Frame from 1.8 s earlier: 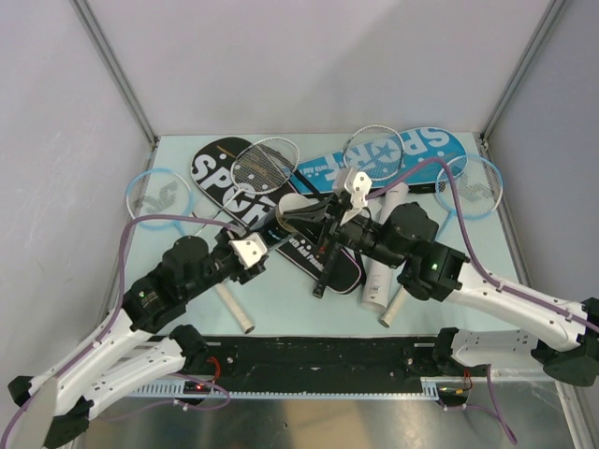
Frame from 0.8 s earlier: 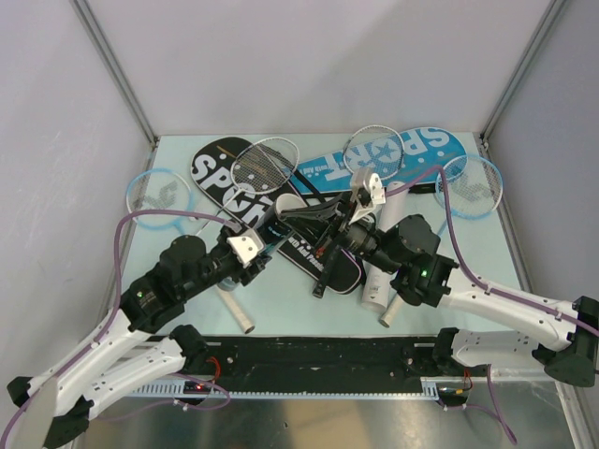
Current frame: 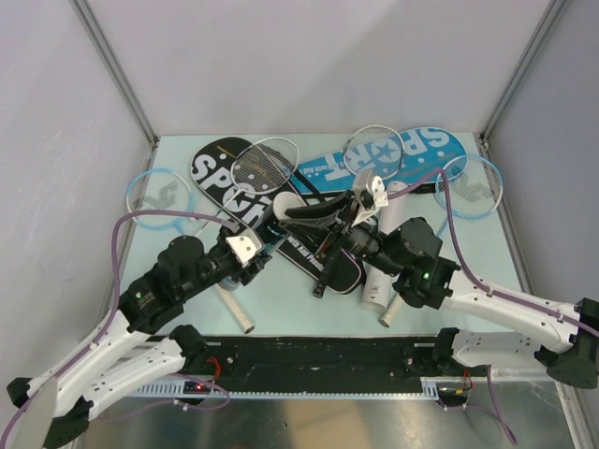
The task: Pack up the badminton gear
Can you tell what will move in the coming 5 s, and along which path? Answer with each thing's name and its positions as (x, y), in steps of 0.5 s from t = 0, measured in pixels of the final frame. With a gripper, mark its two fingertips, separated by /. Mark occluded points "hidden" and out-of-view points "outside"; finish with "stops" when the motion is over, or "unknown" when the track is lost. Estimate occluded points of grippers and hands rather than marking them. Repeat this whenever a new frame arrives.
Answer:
black shuttlecock tube: (256, 246) (254, 248) (254, 247) (257, 241) (259, 226) (254, 229) (251, 244) (255, 257) (261, 262) (266, 262) (266, 262)
round translucent tube cap: (289, 206) (287, 208) (287, 207) (288, 201) (277, 175) (231, 170) (198, 188) (208, 202) (217, 210) (222, 214) (222, 214)
robot's left gripper: (256, 232)/(271, 254) (252, 234)/(268, 255) (251, 238)/(266, 259) (252, 236)/(268, 258) (254, 217)/(273, 236) (238, 214)/(259, 209) (234, 240)/(250, 225) (238, 257)/(253, 242) (238, 261)/(257, 244) (230, 239)/(254, 227) (210, 209)/(241, 206)
robot's right gripper: (280, 219)/(285, 211) (275, 223)/(285, 208) (274, 227)/(284, 212) (282, 222)/(295, 207) (325, 193)/(339, 176) (340, 218)/(360, 209) (345, 220)/(366, 214) (345, 223)/(365, 219) (365, 227)/(387, 226) (376, 233)/(403, 237) (381, 233)/(407, 240)

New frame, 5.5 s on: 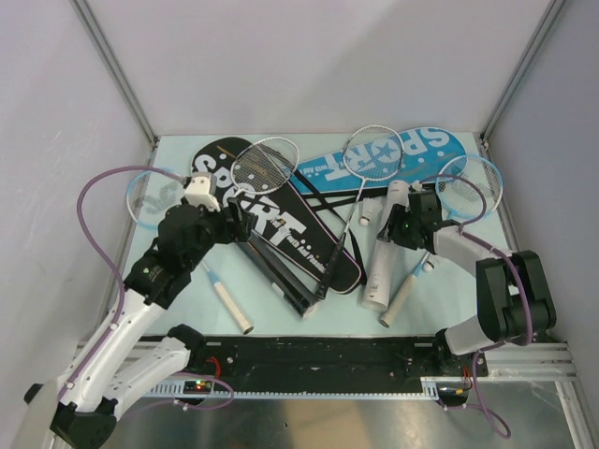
white shuttlecock tube: (386, 246) (384, 224) (328, 209) (322, 210) (329, 235) (335, 251) (338, 251) (341, 252) (342, 253) (345, 258) (353, 263)
clear plastic tube lid: (399, 184) (398, 147) (346, 116) (317, 118) (290, 172) (275, 207) (278, 207) (281, 207) (280, 207) (274, 203) (264, 192)
robot's left gripper: (225, 213)/(253, 214) (252, 203)/(278, 210) (300, 215)/(315, 228) (280, 204)/(297, 219) (245, 172)/(264, 187) (282, 195)/(288, 199) (287, 204)/(292, 208) (283, 212)/(289, 217) (285, 214)/(285, 214) (278, 210)/(278, 210) (265, 193)/(265, 193)
robot's right gripper: (381, 236)/(395, 241) (375, 217)/(391, 220) (317, 206)/(331, 204) (314, 215)/(327, 204) (336, 252)/(344, 233) (333, 268)/(338, 246) (335, 269)/(339, 248) (337, 267)/(342, 246) (338, 268)/(344, 247) (341, 267)/(347, 247) (346, 276)/(352, 257)

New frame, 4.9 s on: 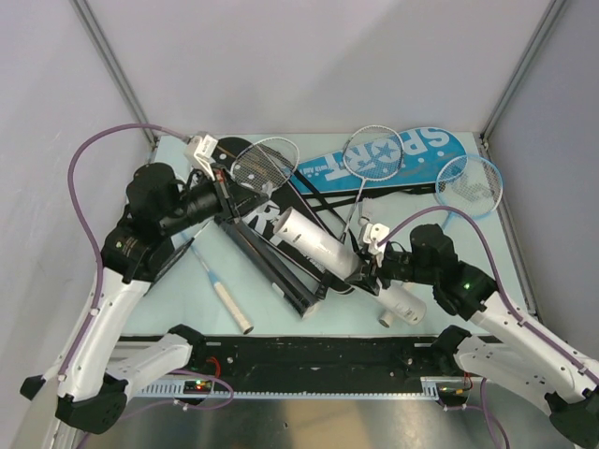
white shuttlecock tube: (350, 267) (370, 234) (381, 224) (385, 222) (385, 222) (383, 223) (384, 223) (374, 228) (360, 240) (342, 244) (337, 236)
clear plastic tube lid: (265, 192) (259, 195) (284, 223) (293, 231) stops
white shuttlecock: hidden hidden hidden (201, 214) (201, 214) (201, 214) (201, 214) (213, 184) (235, 168) (256, 169) (262, 182)
robot's left gripper: (268, 195)/(268, 195) (265, 193)/(265, 193) (293, 217)/(294, 217) (252, 200)/(268, 197) (199, 196)/(213, 192) (197, 200)/(207, 199) (203, 204)/(203, 204) (197, 171)/(197, 171) (224, 163)/(224, 163) (240, 168)/(240, 168) (250, 184)/(250, 184)
robot's right gripper: (346, 277)/(352, 257) (364, 246)/(378, 228) (375, 234)/(391, 219) (378, 233)/(395, 218) (377, 234)/(393, 218) (376, 235)/(391, 219) (376, 235)/(392, 219) (367, 238)/(381, 223) (354, 248)/(365, 231) (341, 257)/(348, 236) (337, 252)/(345, 231)

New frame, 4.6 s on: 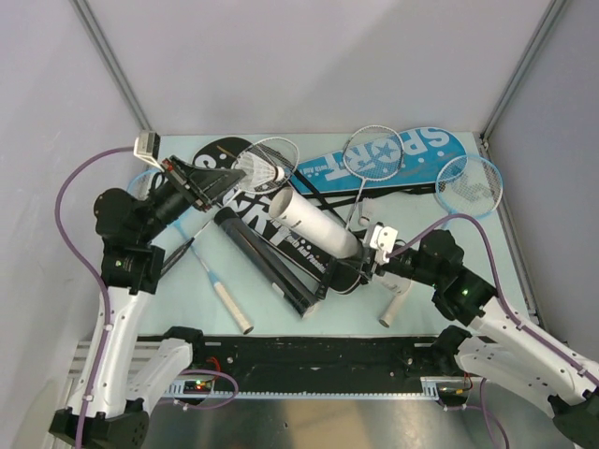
white shuttlecock tube: (340, 243) (337, 234) (334, 231) (332, 234) (332, 235) (323, 233) (310, 229) (299, 224) (288, 224) (277, 251) (280, 265)
white shuttlecock: (259, 170) (263, 185) (266, 196) (268, 205) (270, 206) (282, 175) (297, 138) (284, 133) (270, 137) (284, 170) (302, 196)
robot's left gripper: (244, 171)/(244, 171) (250, 187)/(250, 187) (257, 193)/(257, 193) (273, 203)/(276, 201) (253, 200)/(266, 201) (251, 204)/(269, 213) (298, 192)/(315, 209) (311, 195)/(323, 207) (285, 191)/(300, 201) (278, 224)/(292, 239) (288, 245)/(299, 264)
robot's right gripper: (339, 256)/(347, 235) (337, 249)/(346, 228) (336, 245)/(345, 224) (337, 249)/(344, 228) (335, 251)/(342, 230) (323, 234)/(335, 217) (303, 233)/(315, 222) (298, 233)/(312, 220) (337, 225)/(360, 221) (420, 231)/(440, 238) (438, 235)/(453, 242)

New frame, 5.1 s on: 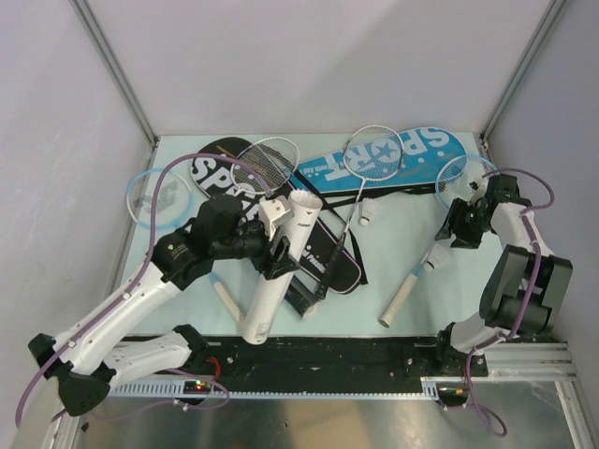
white shuttlecock tube: (281, 267) (279, 264) (267, 255) (266, 257) (265, 259) (259, 261) (254, 265) (253, 261) stops
white shuttlecock: (305, 199) (304, 199) (297, 199) (298, 205) (299, 210) hidden hidden hidden hidden hidden hidden
white shuttlecock: (437, 258) (437, 258) (420, 206) (373, 203) (326, 201) (302, 217) (296, 226) (297, 225) (286, 225) stops
robot's left gripper: (288, 245)/(300, 265) (285, 243)/(297, 263) (273, 235)/(286, 256) (270, 235)/(282, 258) (273, 241)/(283, 266) (271, 242)/(280, 267) (266, 246)/(274, 272) (264, 242)/(273, 266) (257, 240)/(267, 265) stops
robot's right gripper: (437, 238)/(451, 244) (437, 247)/(437, 247) (421, 196)/(421, 196) (357, 186)/(357, 186) (325, 199)/(325, 199) (297, 223)/(297, 223) (286, 235)/(287, 233) (325, 212)/(338, 198) (362, 186)/(378, 181) (370, 197)/(385, 196) (370, 202)/(374, 202)

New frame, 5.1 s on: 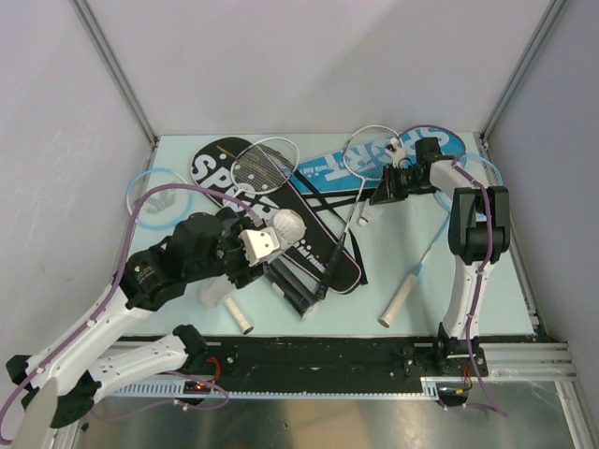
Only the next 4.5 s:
white shuttlecock tube: (253, 257) (253, 257) (258, 256) (259, 257) (259, 257) (259, 259) (255, 254) (239, 246) (229, 241) (223, 239)
white shuttlecock: (369, 212) (376, 194) (346, 184) (323, 199) (305, 211) (297, 220) (293, 217) (274, 209) (253, 207) (242, 208)
robot's left gripper: (258, 241)/(269, 266) (259, 241)/(269, 266) (264, 239)/(274, 264) (267, 240)/(277, 265) (269, 242)/(278, 266) (268, 243)/(277, 268) (265, 239)/(275, 263) (241, 226)/(256, 249) (220, 220)/(240, 241) (227, 224)/(246, 246)
robot's right gripper: (371, 203)/(373, 203) (379, 190)/(379, 190) (350, 180)/(350, 180) (327, 205)/(327, 205) (306, 213)/(306, 213) (285, 228)/(285, 228) (296, 224)/(305, 200) (318, 173)/(333, 166) (307, 209)/(316, 208) (297, 223)/(305, 223)

